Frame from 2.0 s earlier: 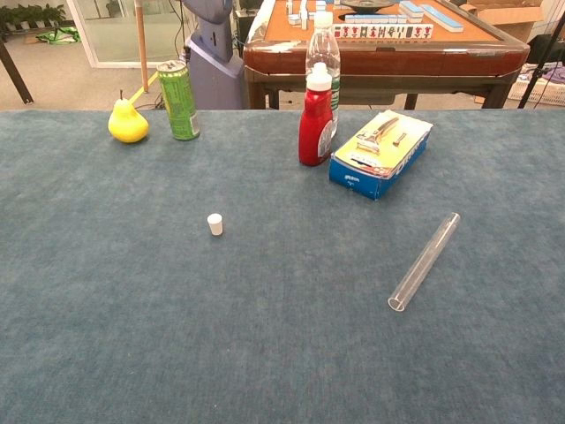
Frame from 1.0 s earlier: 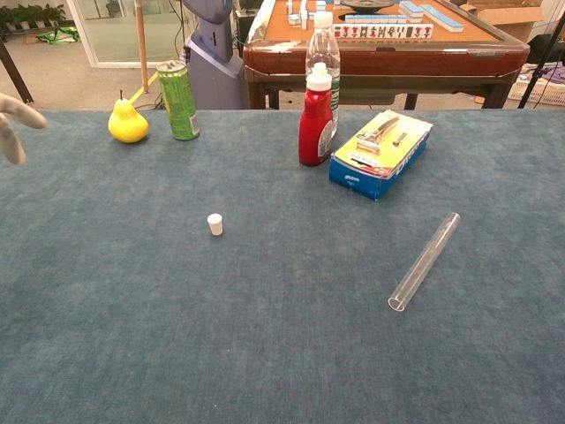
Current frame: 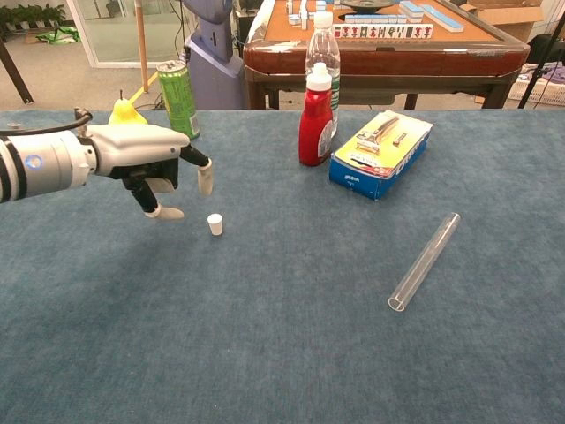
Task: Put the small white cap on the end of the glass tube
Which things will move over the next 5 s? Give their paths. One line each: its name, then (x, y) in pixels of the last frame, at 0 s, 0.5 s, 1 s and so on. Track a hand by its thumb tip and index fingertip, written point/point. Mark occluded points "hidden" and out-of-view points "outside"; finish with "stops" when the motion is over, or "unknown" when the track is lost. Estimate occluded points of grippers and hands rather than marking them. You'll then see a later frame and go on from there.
small white cap: (215, 224) (215, 224) (215, 224) (216, 225) (217, 225) (215, 218) (193, 195) (164, 180) (151, 182) stops
left robot hand: (182, 215)/(206, 193) (204, 220)/(221, 203) (213, 226)/(225, 211) (213, 227)/(220, 217) (214, 228)/(219, 218) (213, 222)/(217, 211) (189, 199)/(194, 186) (160, 185)/(166, 170) (147, 186)/(153, 173) stops
right robot hand: outside outside outside outside outside outside (563, 199)/(549, 168) (495, 240)/(465, 217) (446, 262)/(421, 246) (440, 270)/(417, 254) (432, 273)/(416, 260)

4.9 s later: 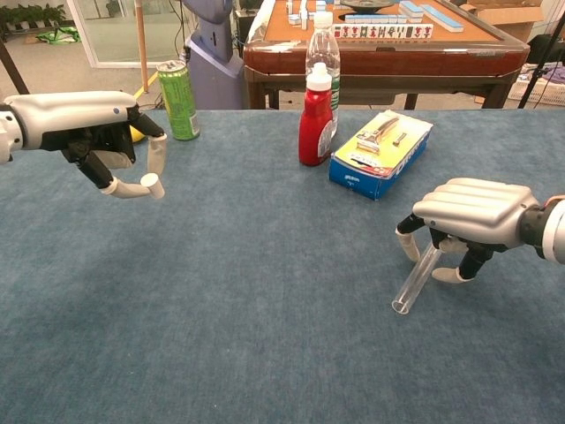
small white cap: (153, 186) (151, 178) (147, 122) (162, 32) (197, 21) (228, 44) (244, 59) (248, 69) (248, 76) (249, 79) (245, 74)
clear glass test tube: (427, 263) (427, 260) (406, 222) (341, 170) (305, 140) (292, 134) (285, 135) (282, 137) (284, 137) (278, 140) (280, 141)
left robot hand: (149, 190)/(154, 177) (147, 184)/(152, 169) (142, 126)/(146, 110) (154, 34)/(157, 20) (192, 25)/(192, 6) (225, 48)/(225, 28) (240, 64)/(241, 44) (244, 73)/(246, 54) (245, 79)/(247, 61) (246, 83)/(248, 64) (236, 87)/(247, 65)
right robot hand: (433, 274)/(417, 261) (426, 271)/(415, 257) (398, 232)/(390, 216) (338, 178)/(337, 160) (303, 146)/(307, 134) (289, 140)/(295, 130) (282, 141)/(288, 130) (279, 142)/(285, 131) (281, 141)/(285, 131) (273, 141)/(278, 130) (273, 141)/(279, 131)

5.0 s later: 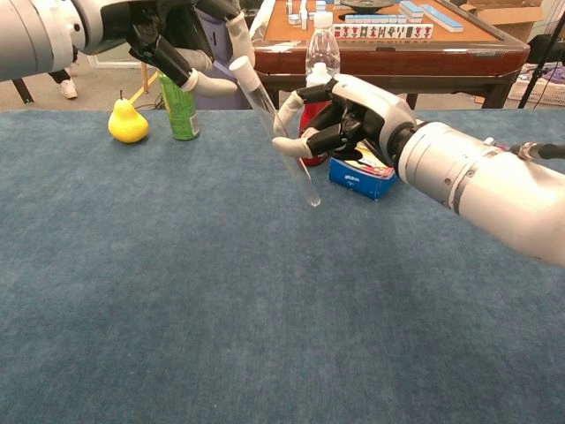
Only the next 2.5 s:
small white cap: (245, 74) (275, 134) (277, 201) (268, 228) (261, 242) (260, 238)
clear glass test tube: (280, 141) (326, 160) (340, 214) (333, 226) (327, 230) (326, 226)
left robot hand: (236, 87)/(247, 65) (189, 88)/(222, 15) (162, 103)/(195, 26) (160, 112)/(195, 36) (145, 117)/(181, 43) (124, 117)/(160, 44)
right robot hand: (273, 141)/(279, 131) (320, 167)/(320, 152) (328, 219)/(328, 206) (321, 234)/(316, 217) (326, 230)/(314, 203) (339, 210)/(321, 171)

